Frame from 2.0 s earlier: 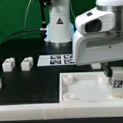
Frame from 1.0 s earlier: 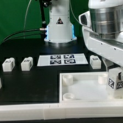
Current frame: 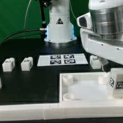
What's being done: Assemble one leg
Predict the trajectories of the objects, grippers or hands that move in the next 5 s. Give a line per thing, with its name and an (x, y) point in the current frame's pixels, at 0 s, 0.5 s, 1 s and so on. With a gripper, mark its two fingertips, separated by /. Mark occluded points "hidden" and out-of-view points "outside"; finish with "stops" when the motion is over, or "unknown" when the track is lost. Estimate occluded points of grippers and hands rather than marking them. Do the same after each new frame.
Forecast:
white table leg with tags: (118, 84) (118, 84) (118, 84) (116, 83) (115, 83) (114, 83) (114, 84) (114, 84) stops
gripper: (109, 72)/outside (104, 76)/outside (104, 81)/outside (106, 81)/outside (111, 80)/(122, 77) (109, 79)/(122, 78) (107, 78)/(119, 80) (107, 76)/(115, 81) (111, 75)/(115, 81) (109, 73)/(120, 85) (104, 75)/outside

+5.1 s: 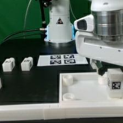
gripper: (103, 75)/outside (102, 79)/outside (104, 79)/outside (109, 79)/(122, 79) (109, 78)/(121, 80) (112, 77)/(120, 81) (114, 77)/(120, 82) (111, 74)/outside (104, 77)/outside (104, 80)/outside (106, 82)/outside

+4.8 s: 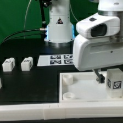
gripper: (104, 82)/outside (110, 81)/(122, 79) (110, 80)/(122, 79) (109, 79)/(121, 81) (110, 78)/(119, 83) (115, 77)/(117, 83) (117, 77)/(116, 83) (117, 74)/(117, 87) (117, 74)/(118, 87) (118, 74)/(119, 87) (117, 74)/(120, 87)

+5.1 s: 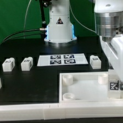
white square tabletop: (92, 88) (92, 88) (92, 88) (92, 88) (92, 88) (92, 88) (92, 88) (92, 87) (92, 86) (92, 85) (91, 86)
gripper: (115, 74)/(122, 87) (110, 74)/outside (106, 76)/outside (103, 79)/outside (110, 79)/(122, 80) (109, 79)/(121, 80) (110, 78)/(121, 82) (111, 78)/(121, 82) (113, 77)/(118, 83) (115, 77)/(115, 83) (115, 76)/(115, 84)

